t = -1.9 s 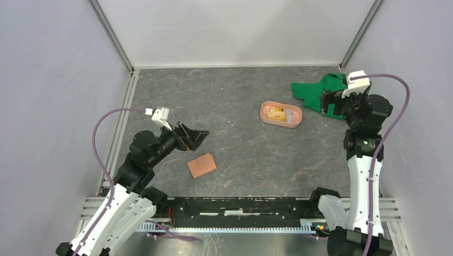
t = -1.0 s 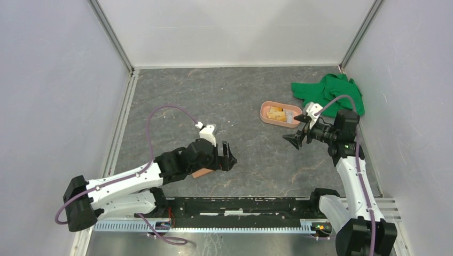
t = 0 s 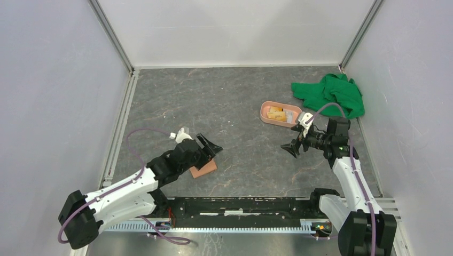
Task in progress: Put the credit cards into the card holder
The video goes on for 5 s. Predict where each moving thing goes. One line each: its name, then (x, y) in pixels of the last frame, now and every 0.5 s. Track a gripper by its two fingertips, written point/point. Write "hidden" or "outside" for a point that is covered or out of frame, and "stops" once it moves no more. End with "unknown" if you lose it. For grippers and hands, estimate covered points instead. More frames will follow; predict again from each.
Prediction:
brown leather card holder: (202, 165) (202, 165) (202, 165) (202, 165) (199, 166) (225, 164) (249, 163) (254, 165) stops
robot's left gripper: (211, 157)/(220, 148) (201, 163)/(209, 153) (203, 165)/(211, 160) (207, 160)/(215, 158) (208, 161)/(208, 161) (228, 157)/(228, 157) (258, 168)/(259, 169) (245, 148)/(260, 161) (229, 158)/(240, 158) (230, 163)/(239, 161) (233, 167)/(240, 165)
robot's right gripper: (281, 145)/(290, 129) (279, 147)/(288, 131) (279, 148)/(287, 131) (278, 149)/(287, 132) (277, 149)/(286, 132) (280, 145)/(290, 129) (292, 135)/(306, 124) (281, 145)/(290, 128) (258, 168)/(255, 153) stops

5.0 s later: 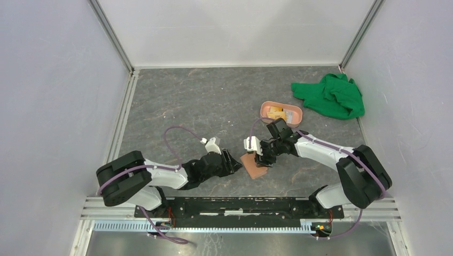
robot's left gripper: (234, 167)/(241, 165) (243, 166)/(249, 164) (246, 163)/(249, 162) (247, 162)/(248, 162) (237, 162)/(246, 160) (233, 168)/(245, 165) (231, 164)/(242, 162) (224, 160)/(235, 158) (232, 161)/(240, 160) (239, 164)/(248, 162) (239, 159)/(247, 158)
robot's right gripper: (257, 166)/(256, 157) (255, 164)/(254, 159) (256, 162)/(256, 162) (258, 162)/(258, 162) (259, 155)/(259, 155) (257, 156)/(257, 156) (256, 157)/(256, 157) (256, 156)/(256, 156) (257, 156)/(257, 156) (257, 156)/(257, 156) (260, 153)/(260, 153)

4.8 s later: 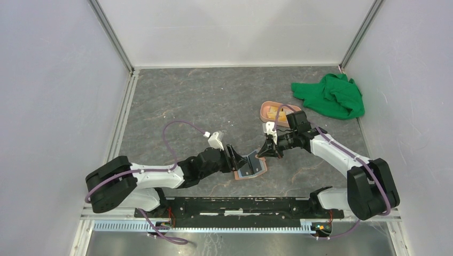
robot's left gripper: (238, 161)/(247, 160) (240, 161)/(248, 160) (243, 155)/(249, 155) (247, 164)/(250, 164) (244, 165)/(247, 164) (241, 167)/(244, 166) (238, 170)/(243, 168) (238, 171)/(244, 169) (240, 169)/(245, 168) (242, 168)/(245, 167) (245, 166)/(246, 166)
robot's right gripper: (258, 155)/(258, 155) (262, 154)/(262, 153) (262, 154)/(262, 154) (261, 155)/(262, 154) (261, 155)/(261, 154) (261, 155)/(261, 154) (261, 155)/(261, 154) (261, 155)/(261, 154) (261, 157)/(262, 154) (261, 160)/(260, 148) (256, 166)/(256, 157)

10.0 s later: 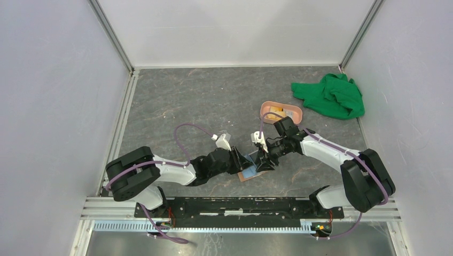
robot's left gripper: (249, 164)/(252, 163) (247, 165)/(250, 165) (246, 167)/(252, 165) (247, 166)/(254, 164) (248, 165)/(255, 163) (243, 164)/(248, 163) (240, 155)/(244, 155) (249, 161)/(252, 160) (252, 162)/(255, 161) (251, 161)/(255, 160) (249, 156)/(252, 156)
robot's right gripper: (256, 170)/(255, 163) (257, 169)/(256, 159) (256, 171)/(255, 160) (259, 162)/(260, 151) (260, 157)/(260, 149) (260, 160)/(260, 159) (260, 161)/(260, 160) (261, 159)/(261, 157) (264, 154)/(265, 152) (266, 153)/(267, 152) (265, 161)/(265, 160)

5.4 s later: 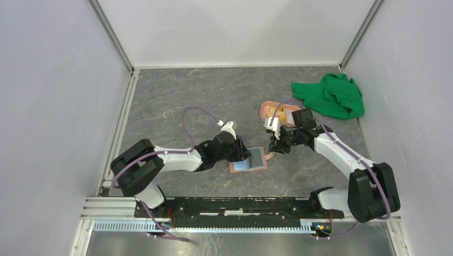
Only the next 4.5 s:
robot's left gripper: (245, 154)/(250, 154) (250, 98)/(266, 104) (254, 80)/(266, 86) (256, 87)/(268, 94) (259, 91)/(270, 99) stops
robot's right gripper: (268, 150)/(269, 147) (275, 115)/(280, 100) (275, 99)/(281, 91) (278, 107)/(286, 101) (278, 117)/(287, 113) (276, 117)/(285, 113) (278, 116)/(285, 113) (284, 111)/(285, 111) (286, 109)/(286, 109) (285, 108)/(285, 108)

